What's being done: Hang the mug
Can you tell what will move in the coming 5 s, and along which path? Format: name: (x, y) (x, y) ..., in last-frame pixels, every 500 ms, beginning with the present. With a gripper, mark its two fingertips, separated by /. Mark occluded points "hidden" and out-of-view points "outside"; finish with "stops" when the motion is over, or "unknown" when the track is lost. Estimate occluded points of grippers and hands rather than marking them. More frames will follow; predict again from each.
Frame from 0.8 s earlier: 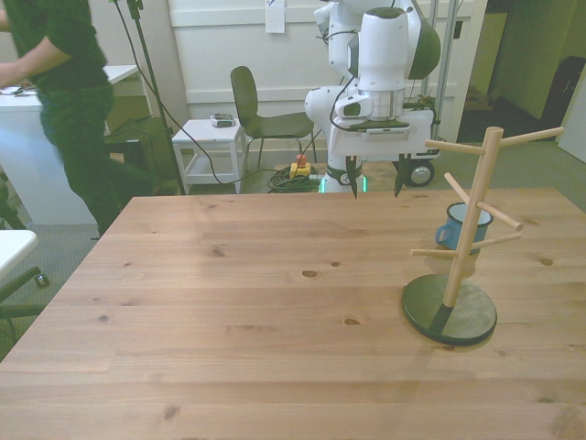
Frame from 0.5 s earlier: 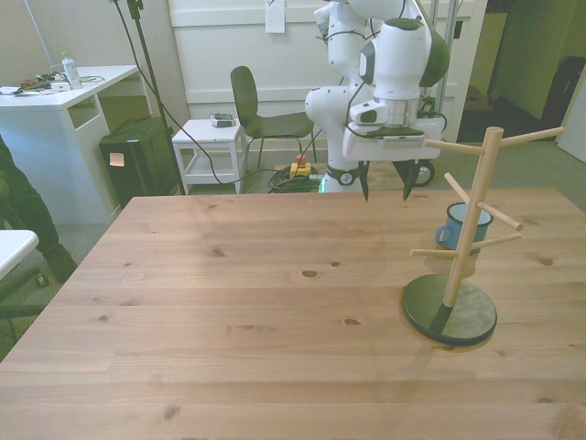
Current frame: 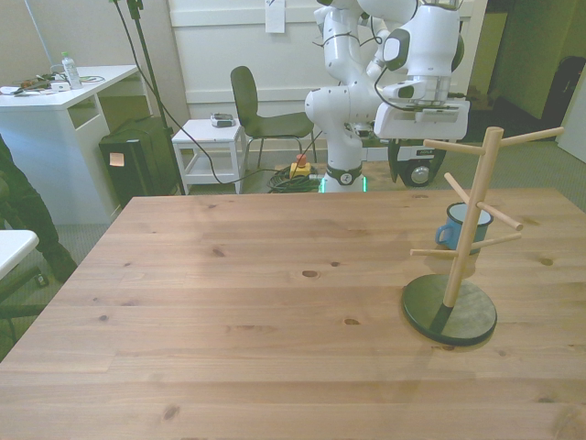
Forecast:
blue mug: (465, 228) (465, 228) (465, 228) (465, 228) (465, 228) (466, 228) (469, 229) (471, 228) (464, 224) (451, 193) (437, 159)
robot gripper: (395, 182)/(431, 181) (426, 170)/(461, 173) (449, 188)/(484, 192) (464, 203)/(498, 207) (473, 216)/(506, 222) (478, 224)/(508, 230) (480, 225)/(501, 231) (481, 223)/(490, 226) (477, 220)/(482, 221) (468, 189)/(473, 191) (458, 156)/(463, 157)

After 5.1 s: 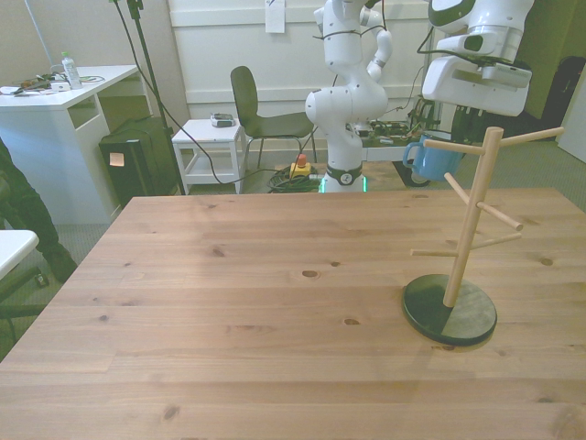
blue mug: (435, 156) (434, 144) (439, 148) (442, 154) (446, 159) (452, 166) (461, 174) (471, 183) (472, 189) (465, 196) (443, 211)
robot gripper: (456, 152)/(461, 153) (456, 137)/(461, 138) (460, 141)/(464, 142) (464, 147)/(469, 148) (469, 153)/(474, 153) (476, 160)/(480, 160) (483, 169)/(488, 170) (491, 178)/(496, 179) (492, 185)/(497, 186) (485, 191)/(495, 193) (469, 184)/(492, 187)

